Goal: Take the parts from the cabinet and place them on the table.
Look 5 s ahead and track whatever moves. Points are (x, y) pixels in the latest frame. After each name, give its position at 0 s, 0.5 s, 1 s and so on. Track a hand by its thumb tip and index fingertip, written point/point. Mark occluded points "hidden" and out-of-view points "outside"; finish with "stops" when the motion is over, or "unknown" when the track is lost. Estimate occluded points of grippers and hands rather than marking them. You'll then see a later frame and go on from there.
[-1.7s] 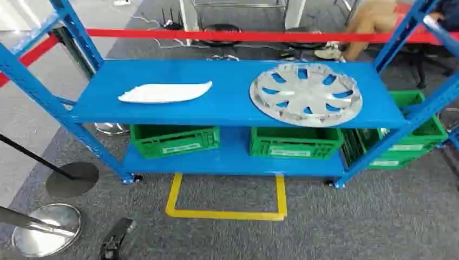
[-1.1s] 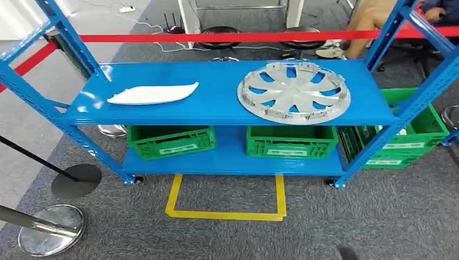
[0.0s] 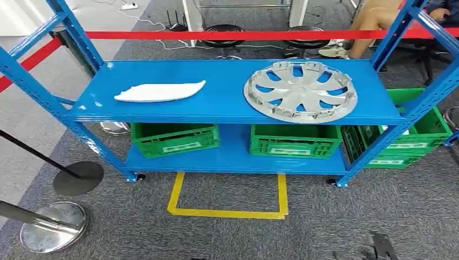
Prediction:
gray plastic hubcap: (301, 92) (299, 91) (298, 91) (302, 92) (306, 92) (309, 93) (304, 94) (302, 97) (302, 99) (307, 102) (307, 102)
right robot hand: (334, 254)/(373, 233) (332, 219)/(369, 200) (330, 184)/(364, 167) (313, 164)/(329, 144) (297, 143)/(304, 124) (281, 122)/(278, 105) (293, 123)/(289, 106) (303, 126)/(302, 106) (311, 132)/(315, 108) (311, 135)/(311, 121) (312, 136)/(314, 123)

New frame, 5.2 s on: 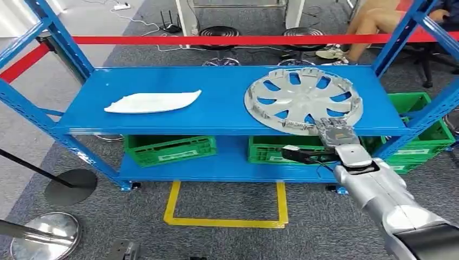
gray plastic hubcap: (304, 101) (311, 105) (304, 107) (313, 113) (306, 114) (314, 118) (306, 119) (312, 120) (323, 119) (326, 113) (322, 107)
right robot hand: (313, 136)/(316, 121) (314, 137)/(312, 124) (315, 140)/(315, 124) (314, 145)/(314, 128) (319, 144)/(319, 130) (319, 147)/(322, 133) (321, 149)/(321, 133) (321, 150)/(326, 136) (321, 147)/(327, 136) (321, 135)/(324, 125) (313, 121)/(313, 102)

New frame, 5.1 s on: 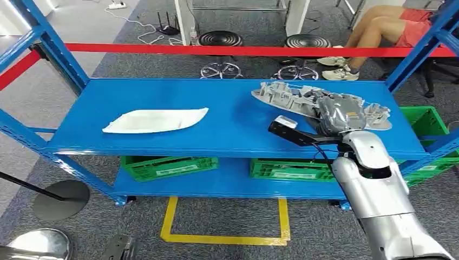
gray plastic hubcap: (321, 106) (307, 102) (265, 99) (206, 96) (182, 103) (149, 113) (136, 119) (138, 112) (133, 124) (122, 134) (120, 141)
right robot hand: (311, 119)/(310, 97) (302, 111)/(306, 89) (286, 109)/(292, 84) (265, 112)/(272, 82) (247, 121)/(252, 87) (223, 133)/(227, 97) (222, 140)/(228, 103) (224, 137)/(230, 101) (215, 144)/(219, 109) (200, 150)/(202, 118) (194, 154)/(195, 121)
left robot hand: outside (142, 249)/(131, 242) (143, 247)/(131, 240) (145, 245)/(133, 238) (135, 242)/(127, 239) (128, 243)/(120, 241) (124, 245)/(116, 242) (128, 244)/(120, 241) (131, 243)/(123, 241) stops

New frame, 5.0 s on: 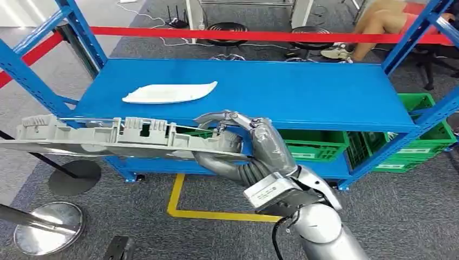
gray plastic hubcap: (120, 141) (120, 142) (128, 142) (135, 143) (134, 144) (135, 143) (135, 144) (135, 143) (138, 143) (143, 142) (146, 142)
right robot hand: (194, 154)/(195, 121) (192, 156)/(188, 120) (193, 157)/(188, 121) (195, 156)/(190, 122) (192, 156)/(187, 122) (192, 155)/(187, 121) (192, 155)/(187, 122) (191, 155)/(186, 121) (193, 155)/(187, 121) (196, 155)/(190, 121) (204, 156)/(199, 123)
left robot hand: (133, 242)/(125, 239) (141, 237)/(132, 234) (143, 236)/(134, 232) (143, 236)/(134, 232) (142, 234)/(133, 231) (142, 234)/(134, 231) (141, 233)/(133, 230) (142, 233)/(134, 230) (143, 231)/(135, 229) stops

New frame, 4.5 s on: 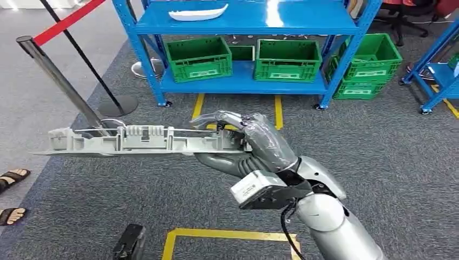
gray plastic hubcap: (143, 142) (146, 142) (149, 142) (156, 141) (160, 140) (168, 137) (175, 132) (182, 132) (193, 128) (204, 123) (226, 117)
right robot hand: (196, 155)/(190, 121) (204, 156)/(199, 123) (211, 157)/(208, 125) (215, 157)/(211, 124) (219, 155)/(213, 124) (223, 154)/(218, 122) (230, 151)/(231, 117) (239, 152)/(243, 118) (250, 149)/(255, 115) (260, 146)/(267, 112) (279, 140)/(288, 107)
left robot hand: (144, 229)/(136, 227) (145, 230)/(137, 228) (147, 232)/(138, 228) (149, 231)/(141, 228) (153, 231)/(145, 227) (153, 231)/(145, 228) (155, 232)/(147, 229) stops

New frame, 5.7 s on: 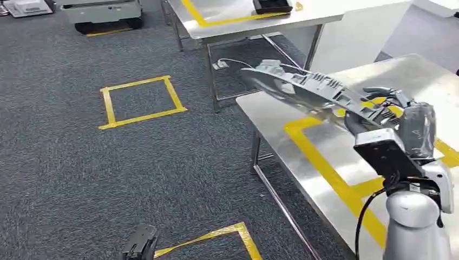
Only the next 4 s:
gray plastic hubcap: (324, 96) (363, 108) (357, 122) (374, 122) (372, 128) (377, 134) (374, 136) (371, 142) (364, 147)
right robot hand: (347, 116)/(363, 90) (379, 120)/(395, 98) (396, 132)/(412, 107) (417, 138)/(435, 117) (424, 145)/(446, 127) (432, 146)/(441, 126) (433, 150)/(441, 130) (432, 163)/(439, 142) outside

